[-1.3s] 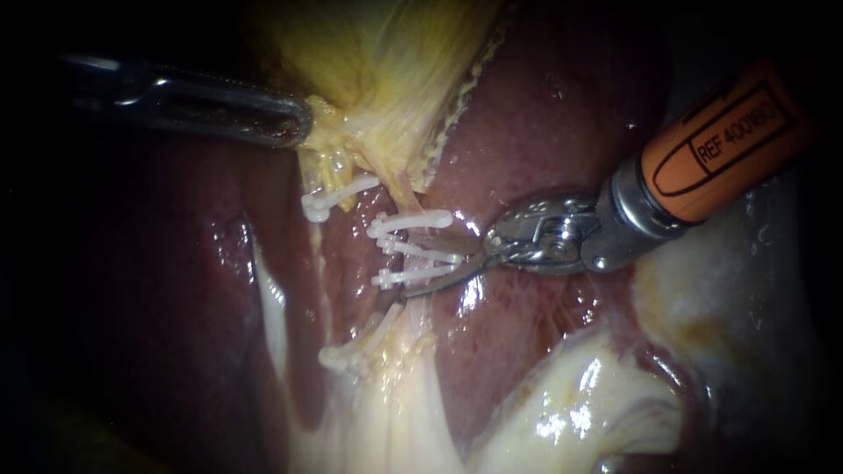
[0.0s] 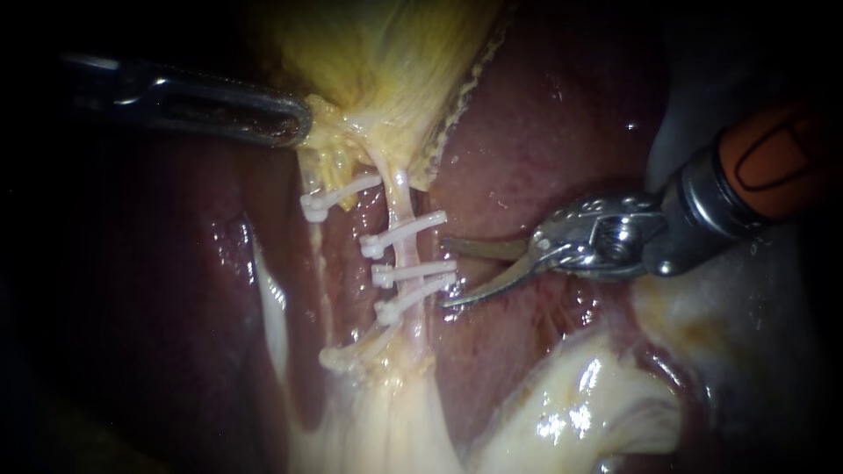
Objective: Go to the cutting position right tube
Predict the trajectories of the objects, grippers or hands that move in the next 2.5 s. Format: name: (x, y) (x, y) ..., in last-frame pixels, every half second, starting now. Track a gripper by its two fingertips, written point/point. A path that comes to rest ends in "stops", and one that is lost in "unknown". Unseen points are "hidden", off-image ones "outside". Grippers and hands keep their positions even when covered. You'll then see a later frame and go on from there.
pale pink tube with three white clips: (407, 261) (406, 261) (404, 261) (396, 262) (386, 264) (384, 263)
right gripper: (444, 305)/(441, 242) (415, 284)/(420, 231) (378, 276)/(381, 230) (339, 284)/(336, 241) (320, 291)/(312, 246) (317, 282)/(306, 237)

